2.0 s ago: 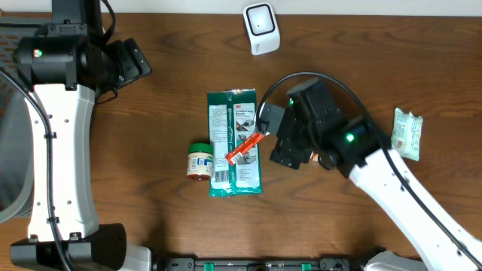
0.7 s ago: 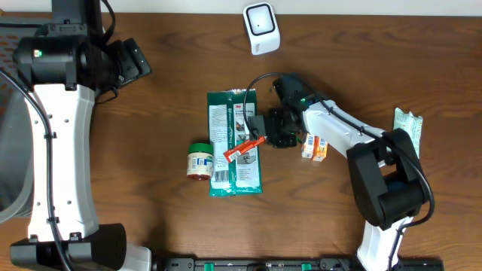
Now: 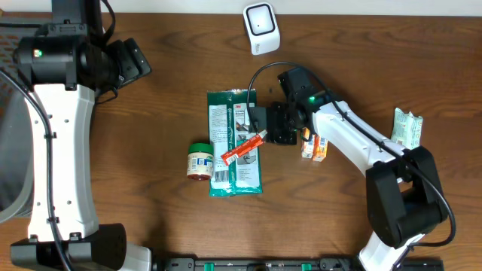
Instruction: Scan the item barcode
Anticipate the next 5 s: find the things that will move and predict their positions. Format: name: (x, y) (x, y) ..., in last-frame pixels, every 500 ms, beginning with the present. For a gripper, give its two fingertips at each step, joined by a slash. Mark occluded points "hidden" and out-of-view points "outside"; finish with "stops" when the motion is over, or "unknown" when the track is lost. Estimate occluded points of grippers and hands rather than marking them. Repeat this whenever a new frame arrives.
red stick sachet: (244, 148) (243, 147) (242, 146) (247, 114) (253, 76) (264, 54) (278, 44) (289, 35) (291, 35) (291, 35) (266, 64)
robot's right gripper: (263, 141)/(263, 126) (261, 151)/(261, 127) (263, 148)/(263, 148) (264, 118)/(264, 118) (275, 92)/(275, 92) (279, 64)/(279, 64) (289, 58)/(289, 58) (292, 55)/(292, 55) (294, 54)/(294, 54) (294, 54)/(294, 54) (269, 78)/(269, 78)

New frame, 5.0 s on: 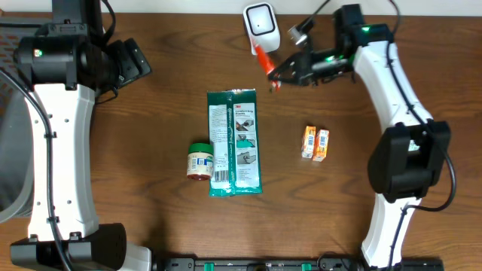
red stick sachet: (266, 64) (263, 91) (260, 119) (257, 130) (256, 132) (255, 132) (253, 132) (253, 132) (254, 133) (247, 137) (241, 142)
robot's right gripper: (269, 78)/(269, 78) (256, 123)/(256, 123) (253, 144)/(271, 131) (255, 144)/(259, 141) (259, 135)/(266, 131) (267, 135)/(267, 135) (261, 141)/(265, 139) (254, 140)/(259, 139) (257, 139)/(257, 138) (249, 140)/(249, 140) (240, 137)/(247, 137)

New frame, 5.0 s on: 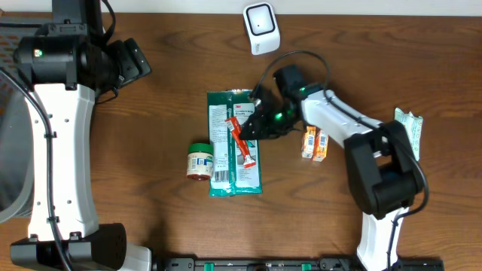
red stick sachet: (241, 142) (241, 142) (241, 142) (241, 142) (241, 142) (241, 142) (241, 142) (241, 142) (249, 134) (256, 135) (258, 143)
robot's left gripper: (101, 85)/(139, 65) (101, 85)/(139, 65) (102, 85)/(139, 65) (101, 85)/(140, 65) (149, 101)/(174, 88) (225, 125)/(237, 123) (240, 138)/(252, 135) (238, 150)/(249, 148) (242, 140)/(244, 140) (257, 140)/(258, 140) (233, 146)/(254, 143)
robot's right gripper: (240, 137)/(247, 137) (331, 67)/(357, 74) (406, 75)/(438, 91) stops

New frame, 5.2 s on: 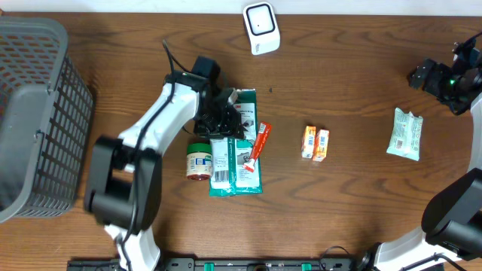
robot's left gripper: (225, 137)/(243, 137) (267, 149)/(268, 150) (259, 149)/(263, 151) (255, 147)/(263, 152) (255, 142)/(263, 147) (250, 142)/(258, 147) (247, 137)/(256, 143) (243, 141)/(253, 148) (239, 137)/(249, 144) (242, 134)/(253, 141) (242, 138)/(252, 146)

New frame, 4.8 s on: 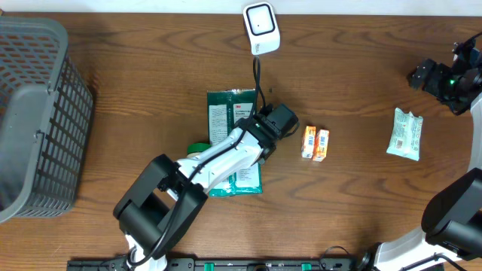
robot's left gripper: (243, 136)/(253, 144) (242, 139)/(252, 146) (240, 140)/(251, 147) (241, 138)/(253, 145) (247, 145)/(260, 149) (246, 145)/(260, 149) (245, 143)/(259, 148) (245, 143)/(259, 147) (241, 146)/(255, 150) (242, 139)/(256, 146) (252, 130)/(254, 134)

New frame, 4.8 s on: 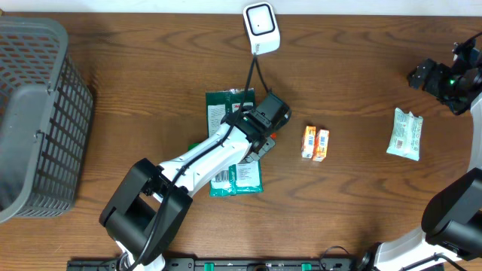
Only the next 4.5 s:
red stick sachet: (255, 147) hidden hidden (261, 141) (259, 126) (263, 109) (267, 92) (253, 113) (240, 135) (244, 128)
robot's left gripper: (249, 131)/(258, 141) (247, 132)/(252, 140) (247, 141)/(247, 143) (257, 141)/(258, 142) (258, 129)/(259, 129) (259, 122)/(259, 122) (265, 96)/(265, 96) (268, 95)/(268, 95) (241, 137)/(242, 137) (243, 130)/(243, 131)

